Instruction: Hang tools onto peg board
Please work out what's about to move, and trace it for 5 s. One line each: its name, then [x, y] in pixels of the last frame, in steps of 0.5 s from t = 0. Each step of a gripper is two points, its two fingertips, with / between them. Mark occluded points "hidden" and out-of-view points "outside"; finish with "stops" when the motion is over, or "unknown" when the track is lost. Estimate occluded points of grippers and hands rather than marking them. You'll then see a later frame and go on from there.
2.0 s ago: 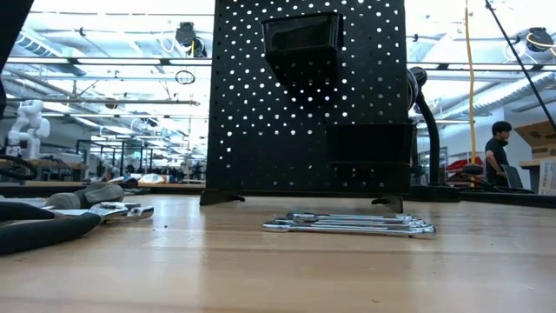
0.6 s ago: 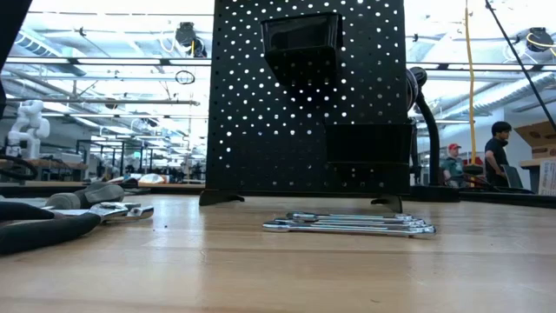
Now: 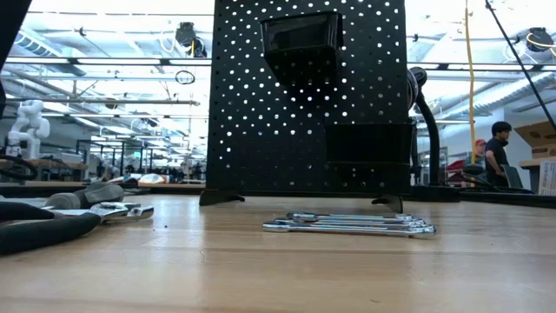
black robot gripper: outside outside outside outside outside outside outside outside outside [79, 129]/[89, 130] [83, 170]/[105, 172]

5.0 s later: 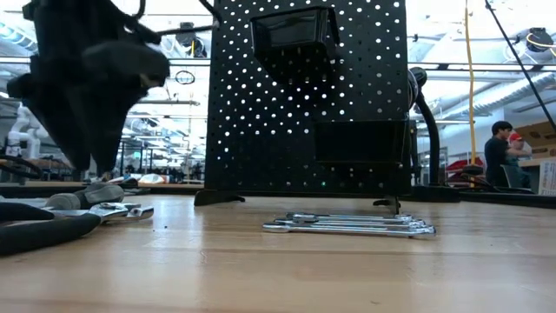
grey-handled cutters: [80, 197] [80, 197] [75, 198] [97, 174] [151, 83] hidden hidden hidden hidden hidden hidden
black robot gripper: [83, 170]/[105, 172] [94, 193]/[122, 197] [87, 201]/[116, 206] [139, 167]/[154, 172] [162, 82]/[175, 85] outside outside outside outside outside outside

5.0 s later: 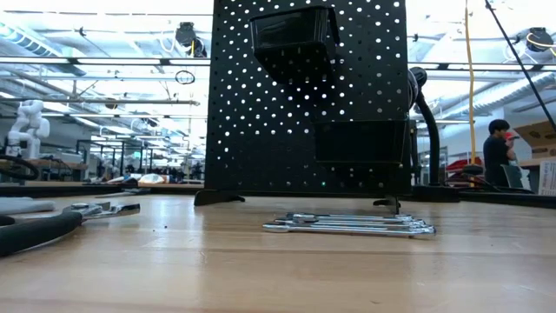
black-handled pliers: [49, 223] [49, 223] [49, 223] [49, 223] [48, 221] [47, 217] [46, 213] [47, 216] [49, 223] [50, 226] [74, 225]
black robot gripper: outside outside outside outside outside outside [103, 210]/[125, 214] [72, 199]/[89, 202] [21, 180]/[28, 183] [7, 202]/[19, 208] [55, 215]/[78, 218]

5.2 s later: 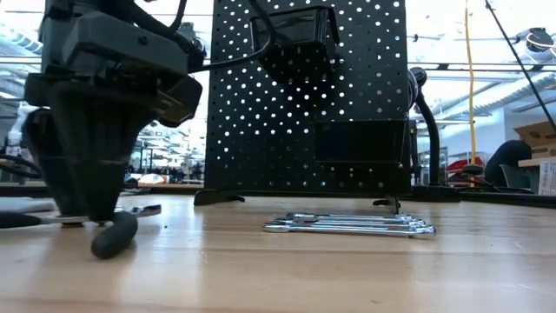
black-handled pliers: [83, 224] [113, 225] [136, 226] [144, 219] [148, 220] [139, 225] [103, 219] [61, 209] [69, 215] [81, 229] [81, 229]
black robot gripper: [74, 221]/[102, 223] [124, 215]/[162, 208] [160, 211]/[205, 200] [153, 211]/[193, 207] [157, 203]/[198, 197] [154, 207]/[197, 203] [147, 212]/[178, 214] [144, 211]/[158, 217] [143, 211]/[154, 217] [130, 206]/[140, 209] [88, 190]/[116, 173]

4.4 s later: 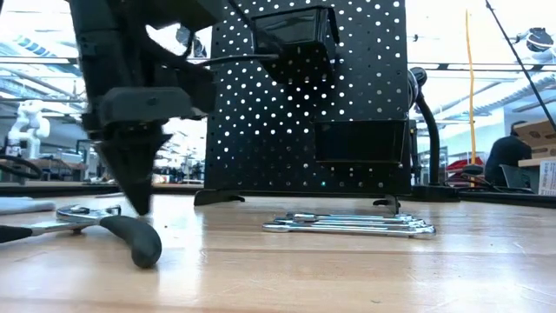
black-handled pliers: [81, 229] [81, 229] [81, 229] [81, 229] [81, 229] [81, 229] [103, 230] [124, 230] [135, 227] [141, 222] [146, 226]
black robot gripper: [139, 210]/[145, 216] [96, 194]/[120, 180] [54, 178]/[96, 145] [5, 222]/[89, 189] [21, 238]/[134, 205] [23, 238]/[103, 218] [84, 228]/[158, 211] [134, 219]/[200, 206] [152, 216]/[202, 209] [168, 212]/[196, 214] [190, 213]/[199, 213]

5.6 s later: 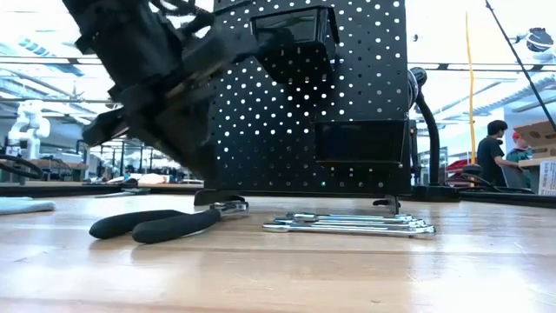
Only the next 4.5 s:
black-handled pliers: [170, 221] [163, 218] [156, 215] [155, 215] [154, 211] [149, 208] [138, 207] [124, 206] [118, 207] [117, 209]
black robot gripper: [206, 180]/[214, 179] [208, 193]/[235, 193] [211, 207]/[257, 206] [218, 210]/[241, 219] [218, 212]/[233, 221] [213, 212]/[223, 220] outside outside outside [164, 193]/[114, 211]

